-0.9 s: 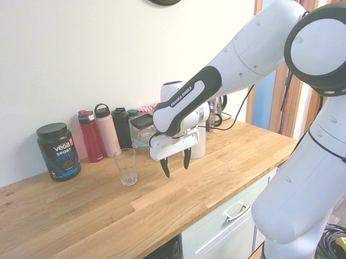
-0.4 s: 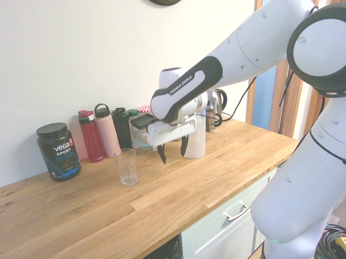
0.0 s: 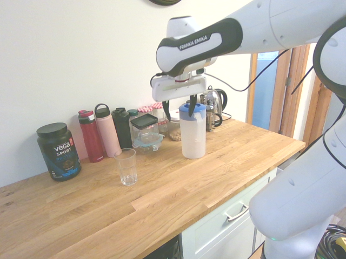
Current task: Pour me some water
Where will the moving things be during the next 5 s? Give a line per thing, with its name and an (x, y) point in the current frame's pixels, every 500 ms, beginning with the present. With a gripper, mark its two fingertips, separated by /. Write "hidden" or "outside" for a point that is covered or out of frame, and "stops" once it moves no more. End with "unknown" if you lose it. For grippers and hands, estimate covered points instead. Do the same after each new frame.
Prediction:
translucent pitcher with blue lid: (193, 131) (193, 131) (193, 131) (193, 131) (193, 131) (192, 131) (188, 126) (173, 109) (150, 117) (141, 126) (150, 128)
robot gripper: (170, 121)/(190, 117) (179, 123)/(198, 120) (188, 125)/(207, 123) (190, 127)/(207, 124) (189, 127)/(202, 122) (192, 127)/(200, 122) (192, 122)/(200, 116) (182, 102)/(187, 100) (163, 108)/(167, 106) (152, 114)/(155, 111) (158, 114)/(160, 111)

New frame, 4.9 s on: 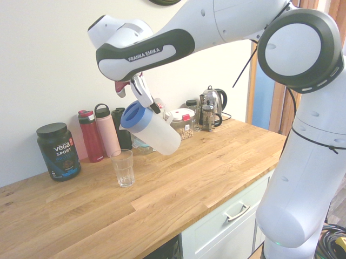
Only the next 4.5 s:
translucent pitcher with blue lid: (150, 127) (149, 133) (148, 134) (150, 127) (151, 121) (157, 119) (172, 119) (181, 118) (185, 123) (187, 128)
robot gripper: (158, 113)/(160, 111) (156, 119)/(158, 116) (155, 120)/(158, 117) (157, 113)/(160, 110) (159, 106)/(161, 102) (168, 106)/(170, 102) (185, 111)/(188, 108) (192, 114)/(195, 110) (194, 120)/(199, 115) (196, 125)/(202, 119)

